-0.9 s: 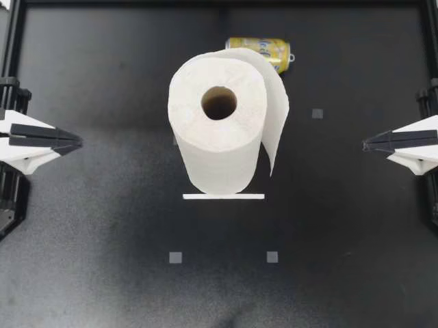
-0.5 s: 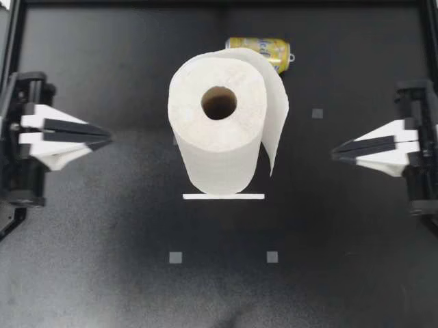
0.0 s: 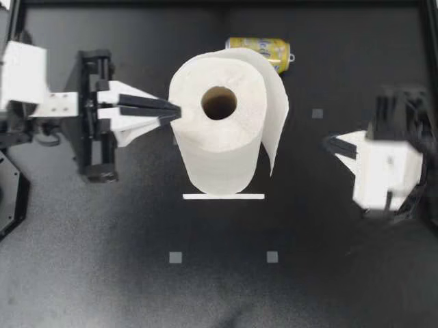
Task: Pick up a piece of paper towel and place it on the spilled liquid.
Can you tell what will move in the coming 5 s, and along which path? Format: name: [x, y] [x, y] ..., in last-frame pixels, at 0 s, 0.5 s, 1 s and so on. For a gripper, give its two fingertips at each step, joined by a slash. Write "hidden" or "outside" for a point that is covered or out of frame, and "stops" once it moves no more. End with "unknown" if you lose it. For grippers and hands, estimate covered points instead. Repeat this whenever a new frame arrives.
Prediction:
white paper towel sheet: [264, 104] [264, 104] [264, 101] [264, 98] [262, 95] [262, 97] [270, 113] [289, 126] [333, 131] [335, 140] [326, 121]
robot's left gripper: [164, 109]/[165, 113] [174, 99]/[174, 103] [174, 96]/[175, 101] [174, 97]/[174, 101] [171, 98]/[172, 102] [169, 98]/[170, 102] [168, 100]/[169, 104] [166, 104]/[166, 108] [166, 103]/[166, 107] [167, 102]/[167, 106] [170, 99]/[170, 103]
robot's right gripper: [333, 151]/[334, 148] [328, 162]/[330, 160] [291, 169]/[323, 140] [266, 152]/[311, 119] [260, 125]/[306, 95] [275, 113]/[284, 107] [288, 120]/[288, 120] [320, 133]/[320, 133] [387, 119]/[387, 119] [368, 118]/[368, 118] [355, 93]/[355, 93]

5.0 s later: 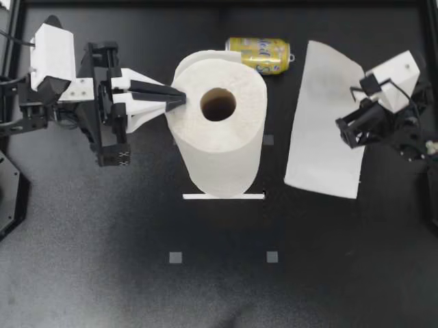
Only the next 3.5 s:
white paper towel sheet: [326, 121] [325, 102] [320, 83] [320, 84] stops
robot's left gripper: [170, 99]/[170, 103] [172, 96]/[173, 100] [170, 94]/[171, 98] [160, 90]/[161, 94] [156, 89]/[157, 93] [148, 98]/[148, 102] [137, 101]/[138, 105] [140, 108]/[140, 113]
robot's right gripper: [355, 93]/[355, 93] [347, 77]/[347, 77] [338, 47]/[338, 47] [325, 48]/[338, 41] [339, 45]/[375, 25] [328, 87]/[360, 59] [349, 145]/[345, 114] [321, 161]/[313, 127]

